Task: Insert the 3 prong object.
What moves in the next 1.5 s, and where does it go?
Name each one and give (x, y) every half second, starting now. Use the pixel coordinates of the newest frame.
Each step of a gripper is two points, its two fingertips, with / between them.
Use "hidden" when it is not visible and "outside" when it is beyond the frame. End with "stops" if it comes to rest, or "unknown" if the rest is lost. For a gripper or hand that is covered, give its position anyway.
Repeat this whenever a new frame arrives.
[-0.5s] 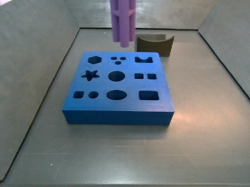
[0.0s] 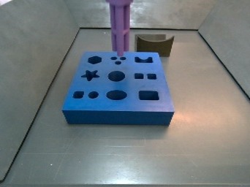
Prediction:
purple three-prong peg: (120, 13) (119, 24) (119, 27) (119, 30)
robot gripper: outside (106, 11)/(134, 12) (106, 15)/(133, 16) (107, 19)/(132, 21)

